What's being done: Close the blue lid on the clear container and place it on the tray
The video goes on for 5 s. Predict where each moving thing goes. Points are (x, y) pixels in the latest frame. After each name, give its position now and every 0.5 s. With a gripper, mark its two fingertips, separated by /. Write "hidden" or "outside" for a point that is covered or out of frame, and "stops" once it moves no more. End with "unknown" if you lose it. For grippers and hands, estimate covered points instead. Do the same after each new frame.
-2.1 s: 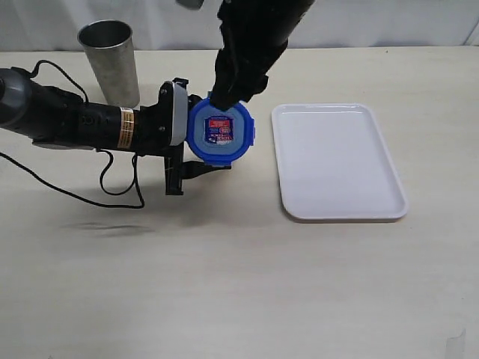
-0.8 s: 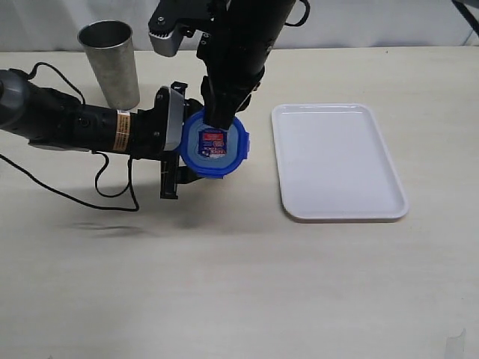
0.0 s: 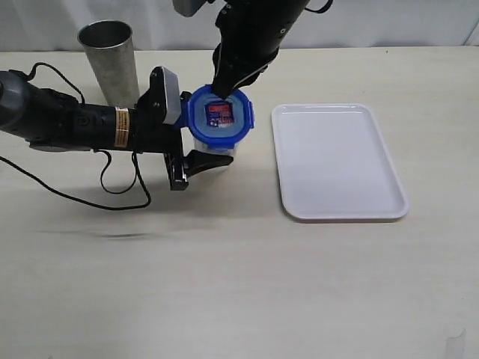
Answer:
clear container with blue lid: (218, 129) (216, 120) (218, 122) (220, 123) (222, 124) (221, 124) (220, 124) (219, 124) (219, 122) (219, 119) (218, 115)
robot's left gripper: (225, 117)/(232, 158) (220, 115)/(231, 150) (216, 118)/(227, 152) (215, 120)/(228, 153) (218, 120)/(230, 155) (219, 121)/(231, 156) (219, 119)/(230, 154) (218, 119)/(230, 153) (226, 112)/(237, 148) (232, 106)/(242, 143) (231, 103)/(242, 139)
robot's right gripper: (220, 102)/(227, 89) (249, 104)/(259, 94) (252, 110)/(263, 101) (255, 114)/(267, 106) (242, 84)/(266, 70) (217, 99)/(244, 92) (209, 110)/(230, 98) (212, 115)/(230, 101) (171, 100)/(188, 87) (232, 55)/(235, 52) outside

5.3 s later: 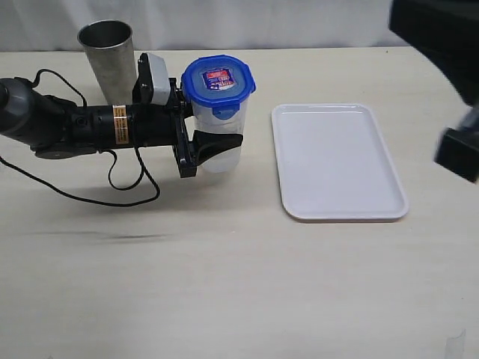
robot's right gripper: (398, 7)/(402, 3) outside outside outside outside outside outside outside outside outside outside

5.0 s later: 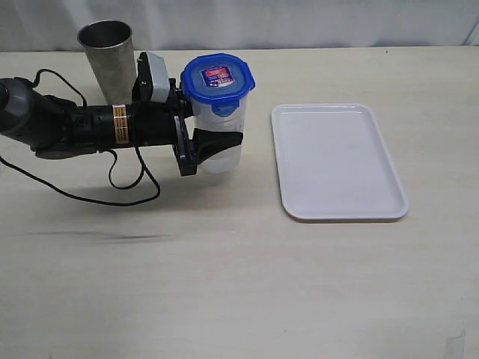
clear container with blue lid: (217, 111) (230, 102) (242, 94) (254, 86) (272, 84) (312, 100) (361, 99) (363, 76) (355, 108) (353, 117) (350, 125)
robot's left gripper: (230, 102)/(242, 137) (268, 78)/(283, 115) (276, 80)/(275, 122) (271, 65)/(247, 101) (290, 64)/(260, 98) (305, 73)/(283, 112) (353, 103)/(361, 148) (375, 52)/(405, 84) (353, 107)/(379, 136) (355, 115)/(378, 148) (352, 115)/(378, 151)

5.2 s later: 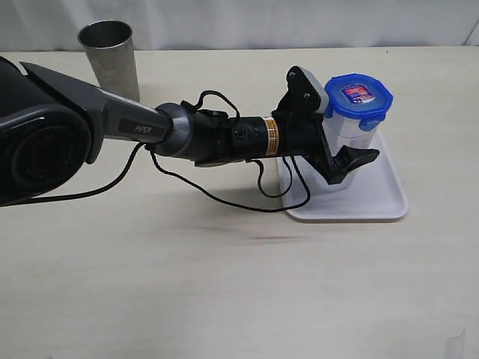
robot's left gripper: (347, 112)/(377, 154) (339, 118)/(365, 160) (317, 127)/(337, 169) (293, 130)/(311, 170) (284, 114)/(286, 116) (253, 77)/(253, 77) (173, 55)/(173, 55) outside outside outside outside

